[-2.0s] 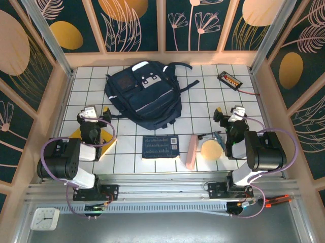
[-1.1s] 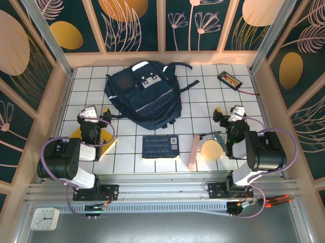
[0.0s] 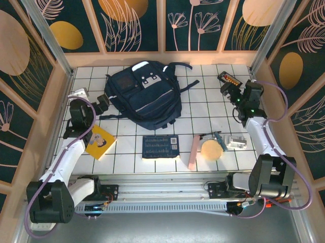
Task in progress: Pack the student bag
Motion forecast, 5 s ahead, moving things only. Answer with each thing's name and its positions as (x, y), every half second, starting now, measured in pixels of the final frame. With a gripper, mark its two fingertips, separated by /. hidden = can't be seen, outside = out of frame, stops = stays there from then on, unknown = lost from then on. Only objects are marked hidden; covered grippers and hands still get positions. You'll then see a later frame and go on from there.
navy blue backpack: (145, 94) (145, 94) (145, 94) (145, 94) (145, 94) (145, 95) (147, 97) (146, 97) (142, 99) (135, 104) (134, 105)
robot's left gripper: (85, 102)/(102, 96) (113, 108)/(131, 108) (135, 107)/(152, 114) (145, 102)/(160, 110) (154, 101)/(163, 106) (159, 104)/(159, 104) (156, 98)/(156, 98) (155, 97)/(155, 97) (144, 92)/(145, 93) (132, 98)/(132, 99) (126, 97)/(126, 98)
robot's right gripper: (225, 87)/(237, 98) (194, 86)/(205, 94) (182, 99)/(194, 106) (182, 99)/(193, 106) (181, 98)/(192, 105) (181, 98)/(192, 105) (178, 93)/(188, 100) (174, 89)/(179, 94) (171, 93)/(171, 93) (160, 102)/(166, 104) (173, 98)/(180, 99)

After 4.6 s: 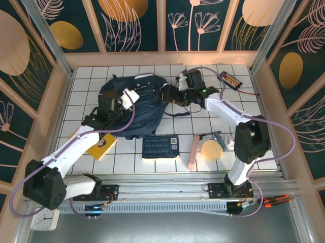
navy blue backpack: (134, 105) (134, 105) (134, 105) (134, 106) (134, 106) (134, 106) (133, 105) (134, 105) (135, 105) (140, 104) (141, 102)
robot's left gripper: (129, 99)/(130, 99) (125, 95)/(125, 96) (126, 94)/(126, 94) (125, 93)/(125, 93) (125, 93)/(125, 93) (125, 93)/(125, 94) (125, 93)/(125, 93) (123, 94)/(123, 94) (132, 96)/(132, 96) (139, 96)/(140, 96) (144, 95)/(144, 95)
robot's right gripper: (163, 99)/(170, 101) (172, 110)/(179, 108) (170, 107)/(174, 100) (167, 105)/(171, 97) (167, 105)/(170, 100) (168, 101)/(169, 99) (167, 100)/(167, 100) (169, 105)/(169, 105) (169, 109)/(169, 109) (164, 114)/(164, 114) (161, 117)/(161, 117)

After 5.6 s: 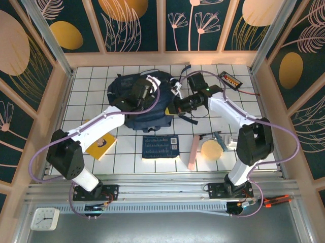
robot's left gripper: (145, 90)/(145, 90) (146, 86)/(147, 86) (148, 88)/(148, 88) (149, 92)/(149, 93) (150, 93)/(150, 93) (149, 93)/(149, 94) (133, 77)/(146, 85) (120, 82)/(138, 84) (128, 106)/(138, 105) (134, 108)/(144, 107) (134, 107)/(142, 106)
robot's right gripper: (166, 114)/(166, 114) (161, 112)/(161, 112) (147, 112)/(147, 112) (158, 108)/(165, 113) (172, 103)/(179, 110) (162, 98)/(166, 103) (157, 92)/(158, 93) (149, 82)/(149, 82) (147, 84)/(148, 85) (145, 84)/(146, 84) (143, 83)/(144, 83)

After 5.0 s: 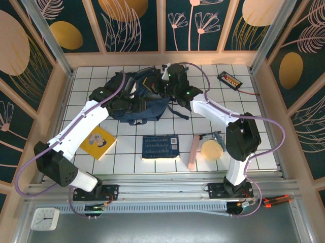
navy blue backpack: (140, 96) (140, 96) (145, 96) (151, 96) (151, 96) (152, 96) (151, 96) (151, 95) (152, 95) (154, 96) (155, 96)
robot's left gripper: (134, 107)/(142, 106) (137, 105)/(138, 105) (123, 104)/(124, 104) (111, 103)/(111, 103) (125, 111)/(134, 110) (134, 110)/(142, 109) (136, 112)/(142, 111) (138, 113)/(138, 113) (138, 109)/(139, 109) (143, 105)/(143, 105) (142, 105)/(146, 104)
robot's right gripper: (143, 83)/(144, 83) (143, 84)/(144, 84) (156, 86)/(156, 86) (165, 83)/(165, 83) (160, 79)/(161, 79) (158, 79)/(158, 79) (155, 79)/(156, 79) (151, 76)/(151, 76) (158, 73)/(165, 80) (146, 87)/(149, 90) (148, 89)/(149, 90)

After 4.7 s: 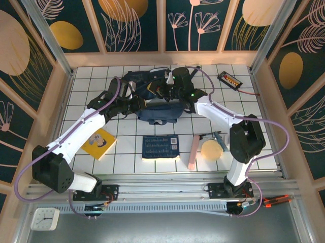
robot's left gripper: (142, 105)/(144, 104) (143, 105)/(145, 105) (142, 106)/(142, 106) (123, 104)/(124, 104) (132, 108)/(147, 103) (135, 106)/(145, 102) (138, 105)/(147, 100) (139, 108)/(146, 104) (141, 107)/(144, 106) (132, 105)/(133, 105) (122, 107)/(122, 107)
robot's right gripper: (148, 88)/(149, 89) (149, 89)/(149, 90) (151, 90)/(151, 90) (160, 90)/(161, 90) (152, 80)/(152, 81) (145, 82)/(145, 82) (142, 83)/(143, 83) (143, 82)/(143, 83) (142, 83)/(143, 83) (142, 87)/(143, 87) (160, 91)/(160, 91)

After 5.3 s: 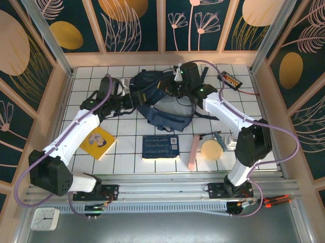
navy blue backpack: (162, 99) (164, 96) (164, 93) (162, 93) (159, 94) (155, 95) (151, 96) (145, 98) (141, 101) (137, 103) (135, 103)
robot's left gripper: (128, 102)/(142, 98) (136, 89)/(153, 95) (150, 86)/(151, 86) (148, 84)/(148, 84) (142, 80)/(143, 80) (137, 80)/(138, 80) (135, 93)/(136, 93) (136, 106)/(136, 106) (141, 119)/(141, 119) (141, 124)/(141, 124) (133, 124)/(133, 124)
robot's right gripper: (158, 87)/(159, 87) (152, 80)/(152, 80) (151, 79)/(158, 86) (151, 104)/(161, 105) (148, 120)/(156, 117) (151, 119)/(162, 116) (162, 128)/(174, 129) (168, 141)/(179, 142) (167, 140)/(177, 142) (163, 137)/(172, 138) (164, 144)/(173, 143)

